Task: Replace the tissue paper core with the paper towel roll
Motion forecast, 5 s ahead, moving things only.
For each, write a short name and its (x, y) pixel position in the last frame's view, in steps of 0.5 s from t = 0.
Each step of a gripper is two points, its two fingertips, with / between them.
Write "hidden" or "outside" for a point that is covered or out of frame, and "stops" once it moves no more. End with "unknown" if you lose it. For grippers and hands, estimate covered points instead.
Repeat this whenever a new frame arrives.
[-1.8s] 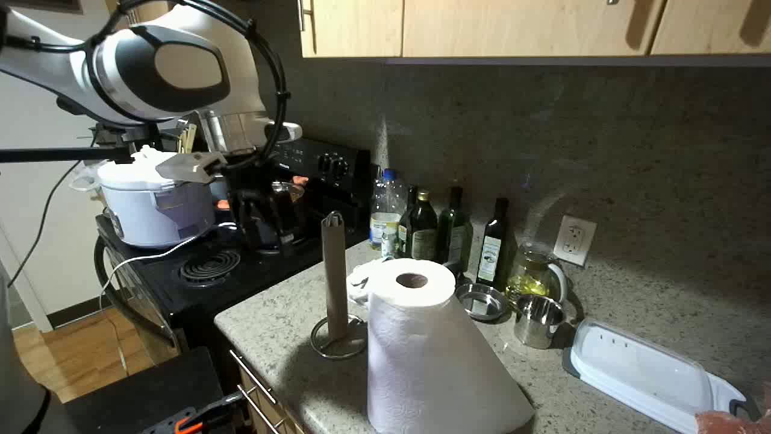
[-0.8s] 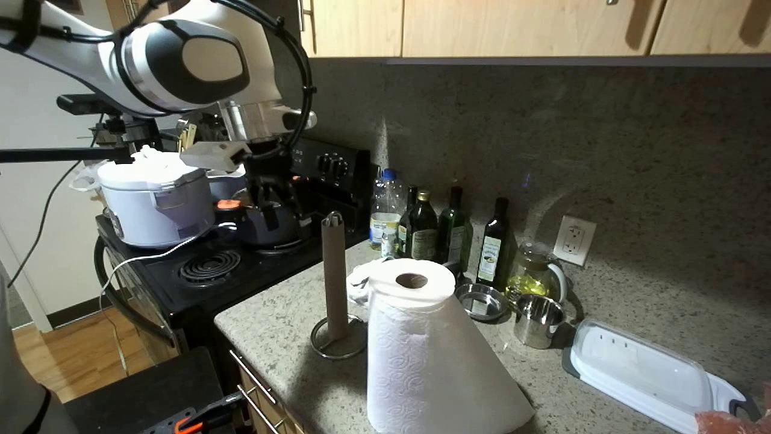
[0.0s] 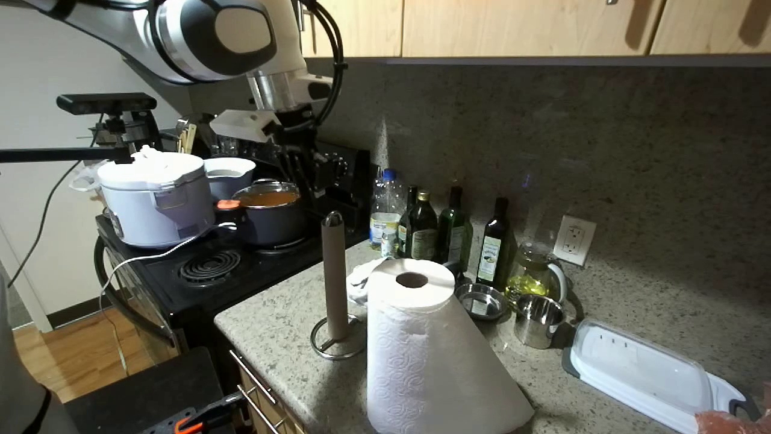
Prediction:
gripper: (322, 206)/(310, 203) (316, 207)/(314, 206) (323, 213)/(317, 211) (324, 216)/(318, 214) (328, 213)/(322, 211) (334, 214)/(327, 212) stops

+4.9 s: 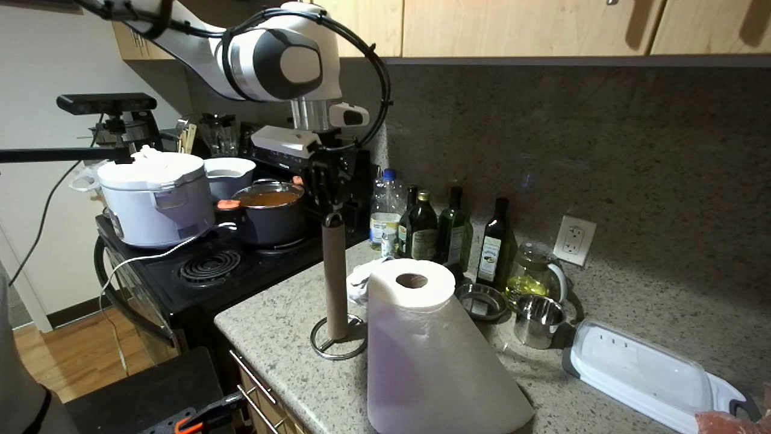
brown cardboard core: (335, 278) (335, 278) (336, 279) (336, 279) (337, 280) (337, 280) (337, 280) (337, 280) (336, 281) (337, 276) (340, 263)

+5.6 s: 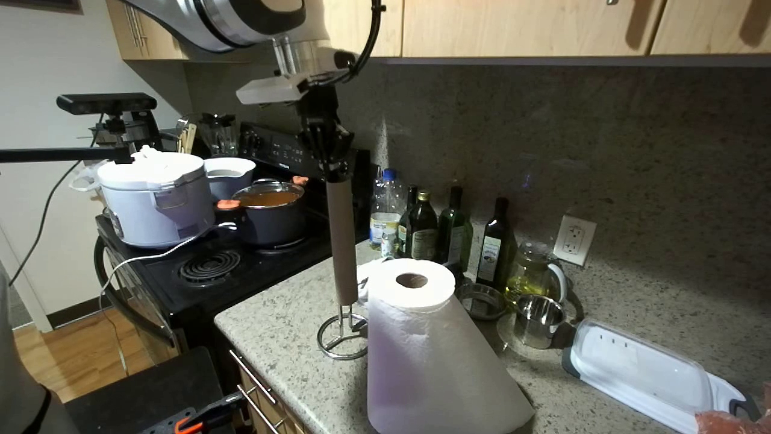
brown cardboard core: (342, 241) (348, 214) (349, 194) (346, 168) (348, 130) (341, 104) (312, 105) (277, 137) (255, 178) (257, 209) (270, 232)
metal paper towel holder: (345, 291) (352, 287) (355, 286) (359, 283) (366, 281) stops
gripper: (334, 181)/(334, 181) (338, 152)/(337, 152) (336, 129)/(336, 129) (329, 100)/(329, 100) (318, 63)/(318, 63) (301, 32)/(301, 33) (272, 37)/(271, 38) (241, 76)/(240, 76) (228, 119)/(227, 119) (242, 154)/(242, 154) (259, 184)/(259, 184)

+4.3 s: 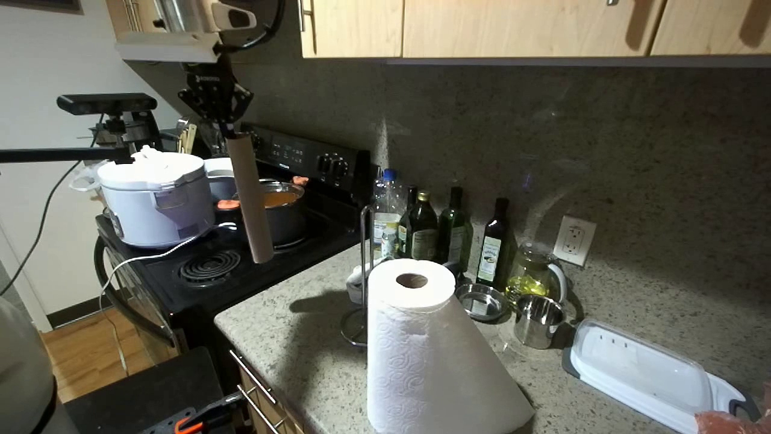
brown cardboard core: (251, 199) (264, 221) (278, 244) (284, 251) (289, 256) stops
gripper: (232, 139)/(231, 139) (252, 171)/(252, 171) (268, 194)/(267, 194) (279, 204)/(279, 204) (280, 207)/(280, 207) (284, 207)/(279, 207) (289, 207)/(275, 206) (294, 193)/(274, 193) (305, 169)/(288, 169) (324, 148)/(307, 149) (345, 151)/(328, 152)

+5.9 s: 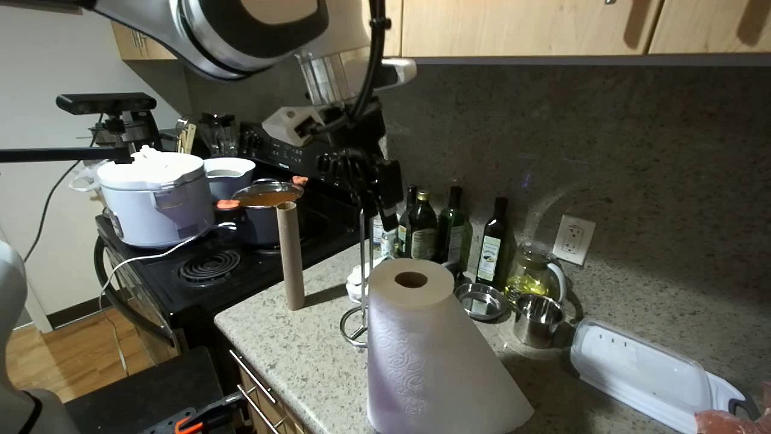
white paper towel roll: (419, 353) (419, 353) (419, 353) (420, 353) (423, 351) (425, 339) (400, 295) (380, 242) (358, 183) (335, 143) (311, 129)
gripper: (393, 226)/(373, 215) (401, 261)/(382, 243) (407, 273)/(388, 253) (414, 279)/(394, 259) (416, 287)/(399, 271) (411, 274)/(401, 267) (388, 217)/(377, 213) (373, 158)/(361, 157) (347, 107)/(334, 108) (317, 71)/(303, 73) (288, 58)/(274, 60)

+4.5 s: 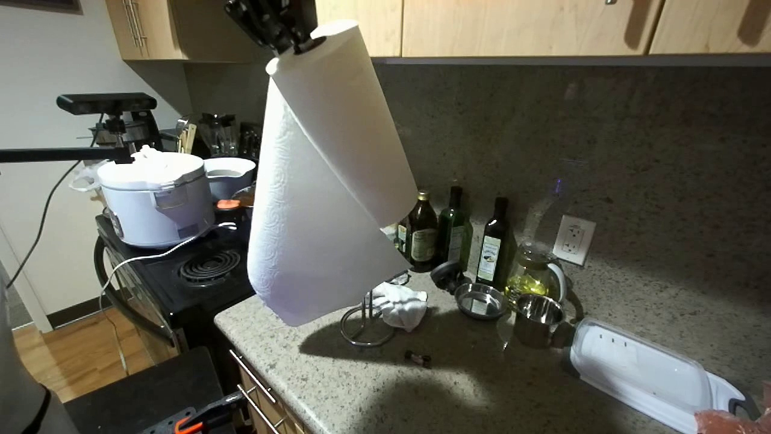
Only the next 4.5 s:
white paper towel roll: (334, 141) (310, 130) (302, 137) (312, 146) (316, 144) (318, 138) (320, 134) (328, 142) (334, 149) (337, 153)
gripper: (315, 69)/(301, 71) (287, 58)/(273, 60) (286, 69)/(271, 71) (298, 82)/(284, 83) (311, 65)/(297, 69) (304, 55)/(290, 59) (301, 58)/(288, 62) (310, 67)/(297, 71) (319, 75)/(306, 77) (323, 81)/(310, 83)

